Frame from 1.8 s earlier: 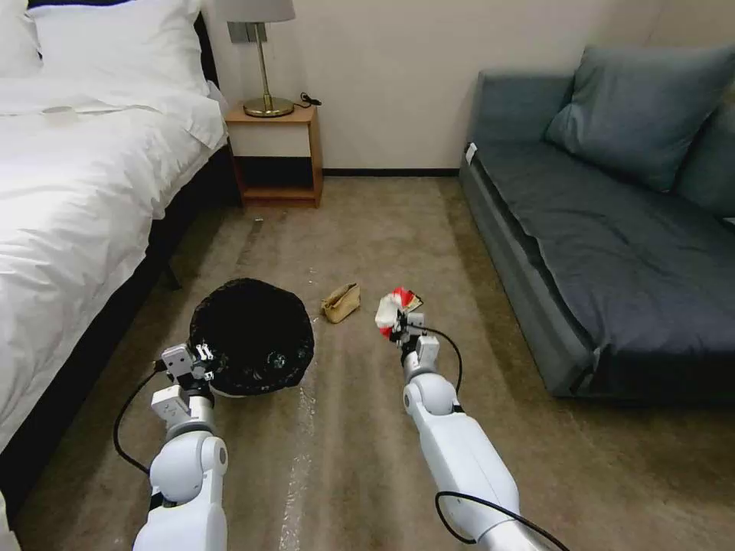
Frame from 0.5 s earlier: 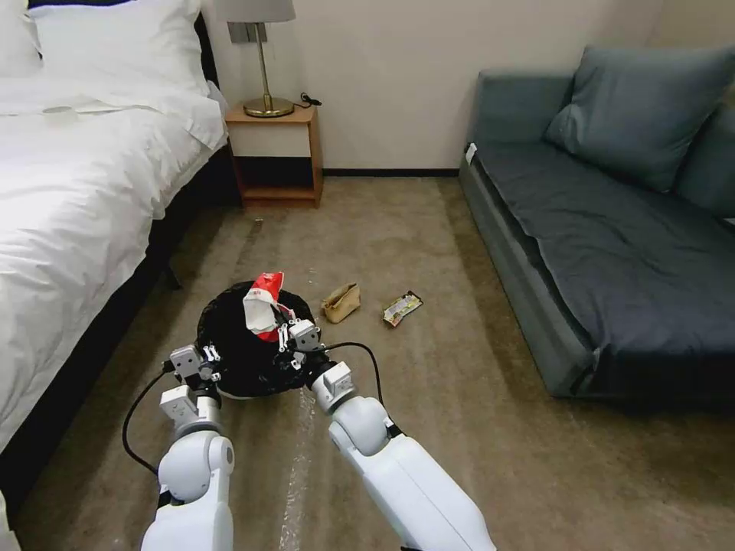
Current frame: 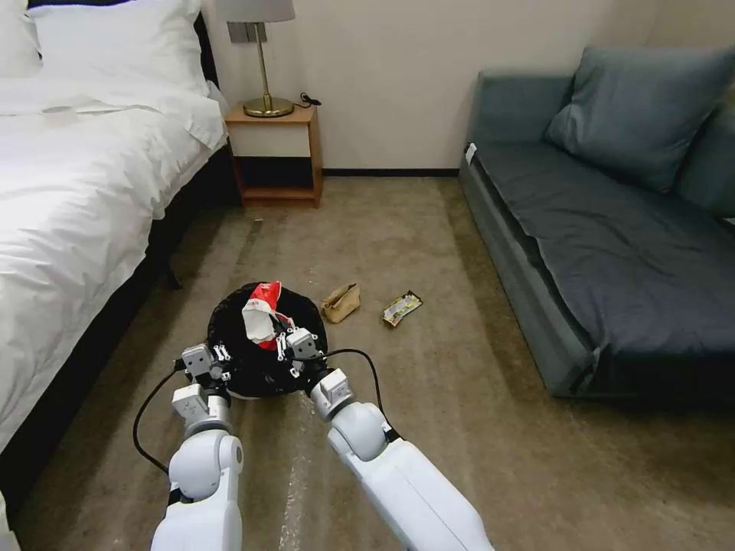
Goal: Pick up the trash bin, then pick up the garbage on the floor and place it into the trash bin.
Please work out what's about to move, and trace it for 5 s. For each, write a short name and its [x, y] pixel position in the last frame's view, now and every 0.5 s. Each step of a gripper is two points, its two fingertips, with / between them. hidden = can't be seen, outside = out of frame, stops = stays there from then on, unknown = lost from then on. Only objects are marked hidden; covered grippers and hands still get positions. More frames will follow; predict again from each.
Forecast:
trash bin with black liner: [266, 340] [266, 341] [263, 339] [259, 337] [258, 336] [257, 336] stops
red and white wrapper: [262, 315] [255, 362] [252, 362] [250, 362] stops
robot's left gripper: [213, 336]/[216, 335] [213, 336]/[216, 336] [210, 337]/[212, 336] [204, 334]/[207, 333] [206, 330]/[208, 330] [202, 332]/[204, 331] stops
robot's right gripper: [273, 318]/[273, 318] [286, 313]/[260, 327] [321, 288]/[277, 306] [402, 273]/[358, 277] [461, 286]/[418, 285] [469, 294]/[427, 296] stops

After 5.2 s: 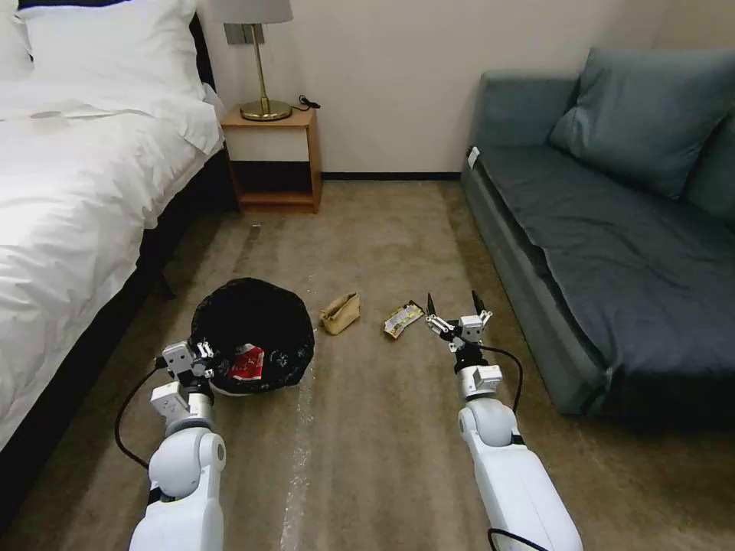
yellow snack wrapper: [403, 319] [404, 327] [405, 334] [407, 342] [409, 350] [411, 359] [412, 368] [416, 378] [416, 387] [417, 394] [418, 406]
brown paper bag: [340, 313] [341, 321] [340, 329] [341, 336] [341, 344] [341, 352] [340, 361] [341, 371] [339, 380] [339, 387] [339, 398]

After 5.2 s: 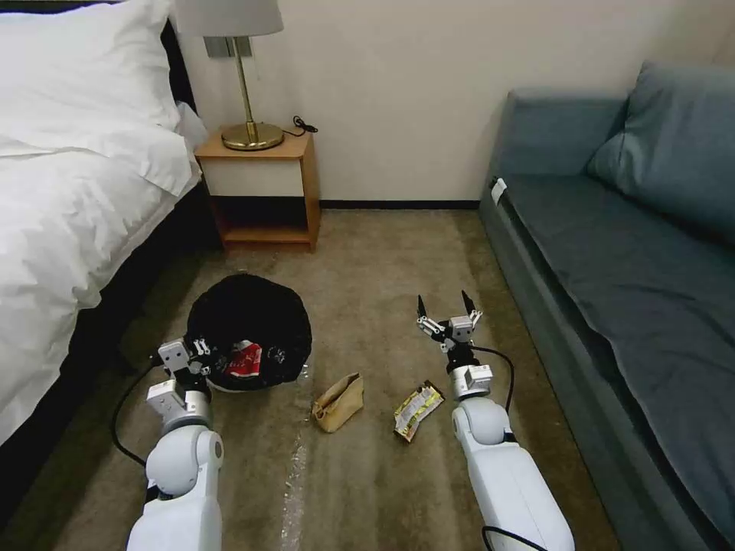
robot's right gripper: [462, 293]/[420, 298] [462, 293]/[419, 298] [452, 289]/[410, 299] [425, 333]/[390, 342] [432, 378]/[400, 385] [440, 392]/[408, 401] [443, 401]/[411, 410] [441, 406]/[410, 415] [432, 405]/[401, 415] [445, 404]/[414, 414] [433, 407]/[403, 414]

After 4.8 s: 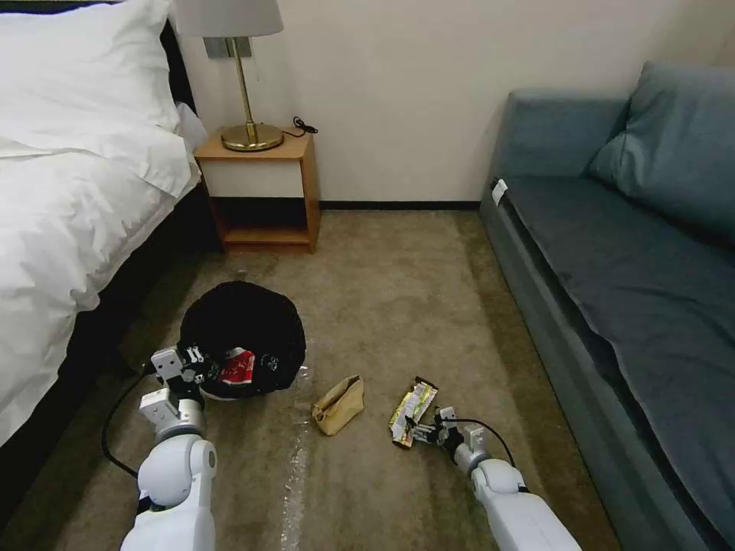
trash bin with black liner: [242, 340] [242, 339] [242, 339] [242, 339] [242, 337] [243, 337] [243, 338] [246, 339] [254, 341] [260, 343] [263, 343]
red and white wrapper: [237, 366] [237, 365] [237, 365] [237, 364] [235, 364] [236, 363] [237, 363] [239, 365] [246, 367] [251, 368] [254, 368]
yellow snack wrapper: [412, 412] [412, 412] [412, 412] [412, 412] [410, 413] [406, 413] [406, 413] [407, 371] [367, 306] [305, 287] [278, 310]
robot's left gripper: [187, 337]/[189, 336] [185, 336]/[188, 335] [182, 335]/[185, 334] [187, 335]/[189, 334] [186, 335]/[188, 334] [187, 333]/[189, 333] [188, 334]/[190, 334] [191, 334]/[193, 333] [198, 336]/[200, 336] [207, 337]/[209, 337] [212, 337]/[214, 336]
robot's right gripper: [437, 408]/[407, 417] [427, 409]/[398, 418] [429, 408]/[401, 418] [432, 413]/[403, 423] [420, 412]/[396, 421] [415, 412]/[407, 415] [414, 414]/[414, 415] [418, 377]/[418, 377] [386, 300]/[386, 300] [303, 290]/[303, 290] [281, 314]/[280, 315]

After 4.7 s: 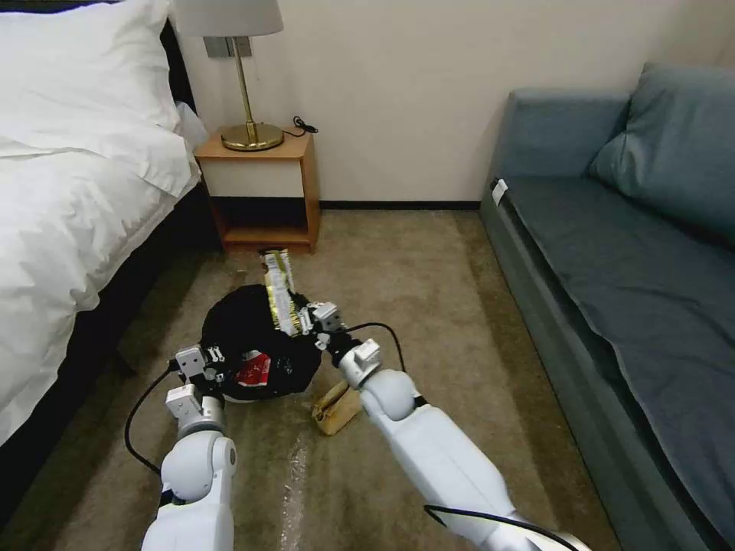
yellow snack wrapper: [281, 292] [276, 322] [273, 343] [269, 346] [264, 344] [263, 344] [263, 345] [263, 346] [266, 346] [270, 347] [272, 348]
robot's left gripper: [208, 337]/[210, 337] [214, 337]/[216, 336] [212, 337]/[214, 336] [204, 336]/[206, 336] [197, 335]/[199, 334] [191, 339]/[193, 339] [191, 339]/[193, 338] [196, 340]/[198, 339] [191, 340]/[193, 340] [205, 338]/[207, 337] [206, 339]/[208, 338]
robot's right gripper: [286, 296]/[286, 296] [284, 324]/[284, 324] [291, 321]/[270, 335] [343, 268]/[304, 283] [404, 302]/[370, 299] [384, 337]/[350, 335] [375, 365]/[341, 370] [370, 377]/[336, 383] [367, 387]/[332, 390] [363, 389]/[327, 392] [363, 407]/[327, 411]

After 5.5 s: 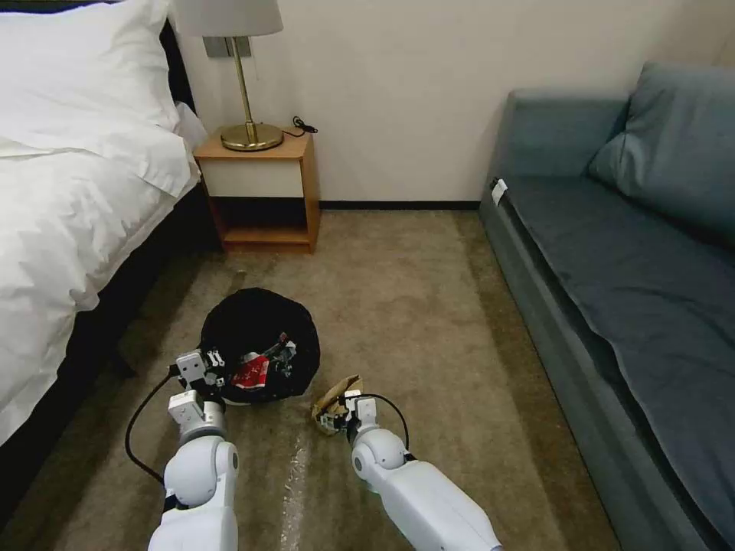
red and white wrapper: [249, 371] [248, 371] [245, 371] [242, 370] [243, 367] [243, 366] [245, 366] [247, 360] [246, 359] [241, 358] [239, 361]
robot's left gripper: [206, 341]/[208, 340] [205, 341]/[207, 341] [201, 342]/[203, 342] [198, 341]/[200, 341] [199, 339]/[202, 338] [200, 338]/[202, 337] [202, 337]/[205, 337] [202, 330]/[205, 329] [203, 329]/[205, 328] [195, 329]/[198, 328] [192, 334]/[194, 333]
robot's right gripper: [360, 404]/[324, 409] [349, 389]/[313, 394] [363, 393]/[328, 398] [370, 395]/[337, 400] [360, 391]/[347, 394] [356, 392]/[356, 392] [349, 379]/[330, 381] [365, 362]/[330, 368] [364, 366]/[329, 372] [344, 364]/[310, 376] [343, 369]/[309, 383]

